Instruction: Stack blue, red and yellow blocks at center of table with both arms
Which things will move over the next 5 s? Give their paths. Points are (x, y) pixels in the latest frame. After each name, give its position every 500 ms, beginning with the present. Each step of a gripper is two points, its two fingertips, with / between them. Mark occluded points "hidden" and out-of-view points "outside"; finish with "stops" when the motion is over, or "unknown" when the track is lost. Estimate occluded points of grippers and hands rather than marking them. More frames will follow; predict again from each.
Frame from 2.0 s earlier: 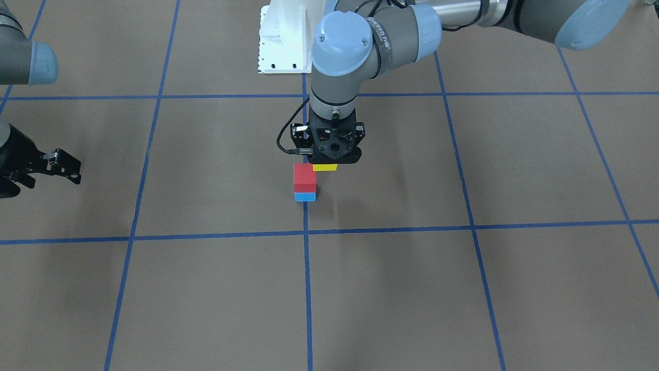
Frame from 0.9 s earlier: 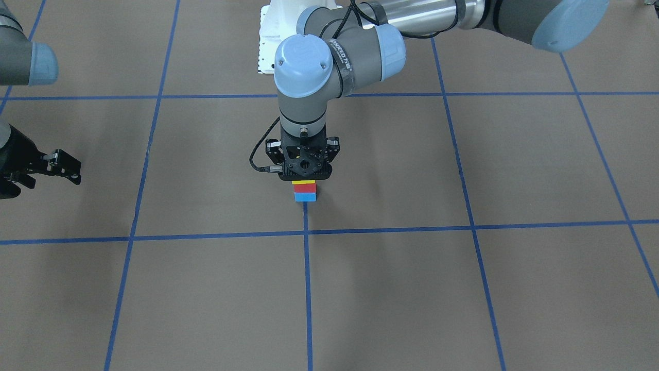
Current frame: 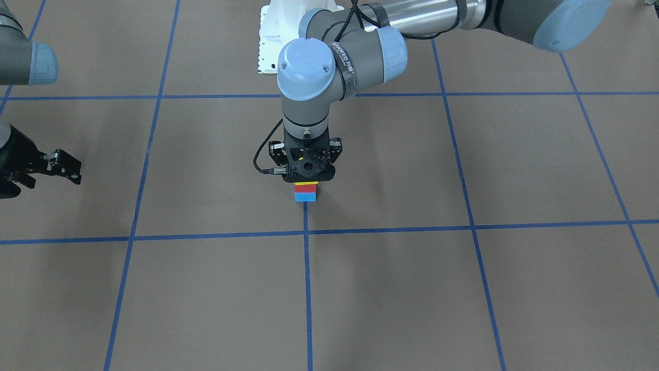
robot's left gripper: (317, 171)/(295, 172) (317, 171)/(294, 172) (317, 171)/(294, 172) (317, 171)/(294, 172) (316, 170)/(293, 171) (316, 170)/(294, 171) (317, 170)/(294, 171) (322, 171)/(292, 172) (324, 167)/(285, 168) (378, 150)/(336, 147) (532, 146)/(489, 137)

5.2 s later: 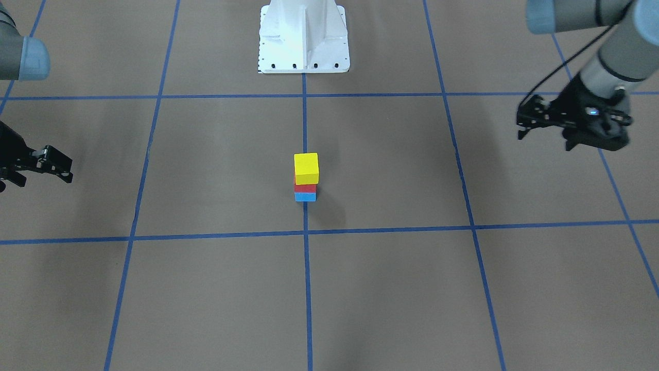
robot's left gripper: (602, 151)/(557, 140) outside/(629, 148) outside/(656, 147) outside outside outside outside outside outside outside outside
robot's right gripper: (63, 177)/(20, 181) (18, 165)/outside outside outside outside outside outside outside outside outside outside

